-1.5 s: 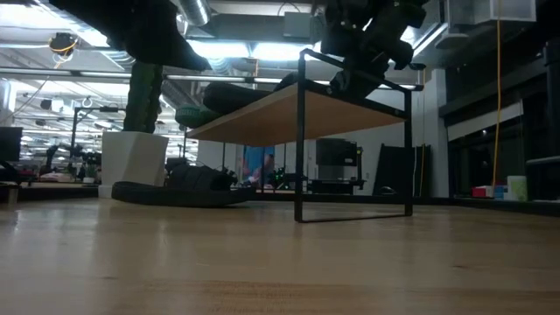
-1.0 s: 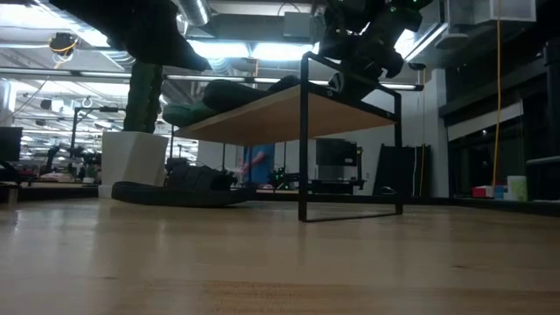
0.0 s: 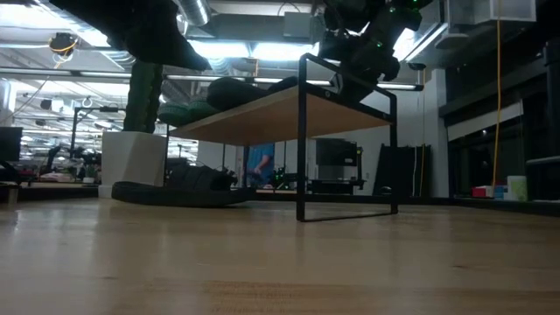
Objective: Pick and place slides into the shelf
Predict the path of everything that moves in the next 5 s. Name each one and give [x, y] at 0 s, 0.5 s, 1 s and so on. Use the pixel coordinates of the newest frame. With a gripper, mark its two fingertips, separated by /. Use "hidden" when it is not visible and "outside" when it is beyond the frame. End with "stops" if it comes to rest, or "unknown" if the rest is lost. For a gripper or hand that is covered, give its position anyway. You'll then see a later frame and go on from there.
robot's left gripper: [196, 62]/[206, 68] [197, 63]/[207, 69] [202, 68]/[209, 77] [196, 78]/[202, 85] [154, 129]/[162, 136] [160, 148]/[165, 152] [169, 150]/[173, 152] [173, 145]/[177, 147] [171, 146]/[177, 148] [171, 158]/[175, 161] [169, 163]/[171, 165]
robot's right gripper: [330, 122]/[330, 122] [336, 104]/[336, 104] [341, 40]/[341, 40] [380, 15]/[380, 15] outside [393, 13]/[393, 13] [394, 16]/[394, 17] [394, 16]/[394, 17] [395, 16]/[394, 17] [396, 17]/[395, 17] [403, 17]/[401, 18]

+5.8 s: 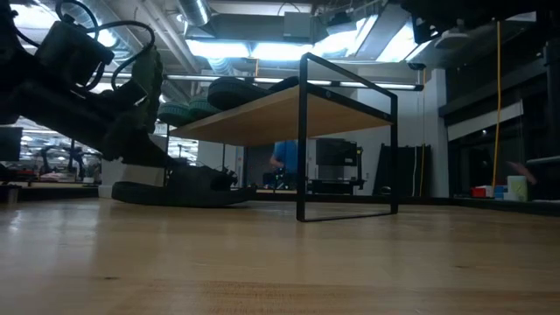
black slide sandal: [185, 188] [185, 188] [185, 188] [185, 188] [183, 188] [174, 189] [157, 183] [137, 169] [130, 98] [165, 28] [223, 16]
robot's left gripper: [174, 166]/[177, 166] [174, 167]/[178, 165] [174, 170]/[177, 166] [175, 171]/[178, 168] [181, 180]/[185, 177] [192, 183]/[194, 182] [192, 183]/[192, 183] [170, 171]/[170, 171] [146, 54]/[146, 53] outside outside
robot's right gripper: [402, 4]/[401, 5] [402, 4]/[401, 5] [402, 4]/[401, 5] [402, 4]/[401, 5] [402, 4]/[401, 5] [403, 7]/[402, 8] [404, 11]/[403, 12] [406, 15]/[405, 17] outside outside outside

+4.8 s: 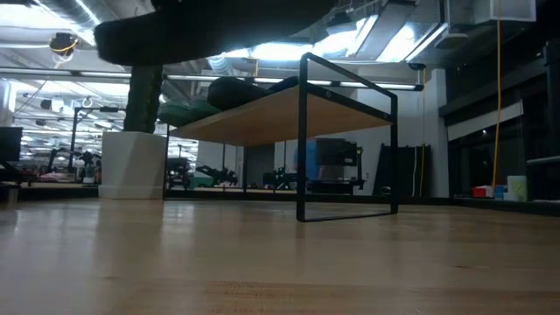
black slide sandal: [215, 21] [235, 8] [247, 13] [251, 12] [257, 9] [260, 4] [261, 2] [273, 2] [303, 7] [322, 23] [323, 46]
robot's right gripper: outside outside outside outside outside outside outside outside outside outside [370, 17]/[370, 18]

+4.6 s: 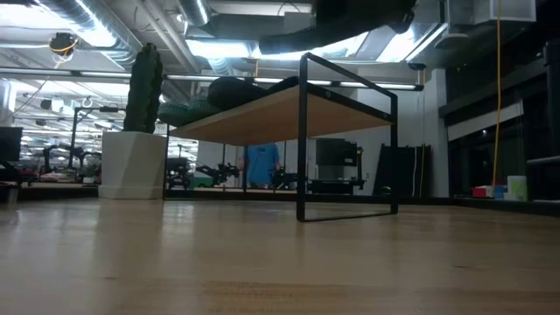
black slide sandal: [326, 26] [323, 50] [321, 62] [318, 63] [315, 72] [317, 75] [318, 77] [319, 78] stops
robot's right gripper: outside [366, 26]/[365, 27] [367, 31]/[367, 32] [363, 30]/[362, 31] [356, 51]/[356, 52] [361, 57]/[360, 63] [362, 64]/[361, 79] [369, 75]/[368, 92] [375, 85]/[374, 99] [380, 67]/[380, 69] [347, 83]/[347, 83]

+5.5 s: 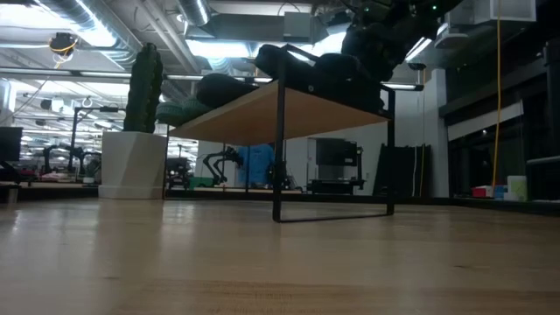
robot's left gripper: outside outside outside outside outside outside outside outside/[247, 3] [242, 33]/[236, 52] [250, 55]/[241, 75] [251, 48]/[243, 69]
robot's right gripper: [342, 101]/[342, 101] [342, 96]/[342, 96] [327, 60]/[327, 60] [327, 79]/[326, 79] [320, 71]/[320, 71] [327, 19]/[326, 19] outside outside outside stops

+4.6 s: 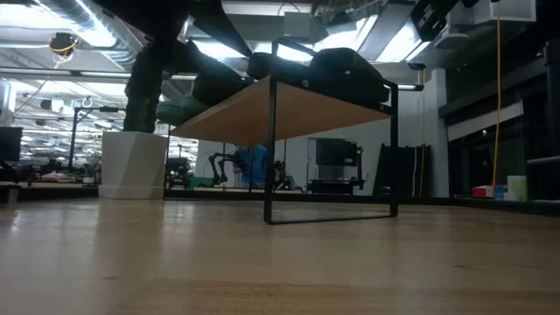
robot's left gripper: [250, 57]/[241, 78] [252, 48]/[244, 69] [257, 53]/[248, 74] [262, 59]/[253, 80] [265, 68]/[264, 72] [262, 65]/[261, 66] [267, 49]/[265, 57] [263, 47]/[261, 53] [257, 39]/[256, 41] [250, 20]/[250, 20] [245, 15]/[245, 15]
robot's right gripper: outside outside [395, 2]/[394, 3] [394, 4]/[393, 5] [393, 3]/[393, 4] [393, 3]/[393, 4] [393, 3]/[393, 4] [394, 3]/[393, 4] [379, 7]/[379, 7] [350, 43]/[350, 44] [324, 63]/[324, 64]

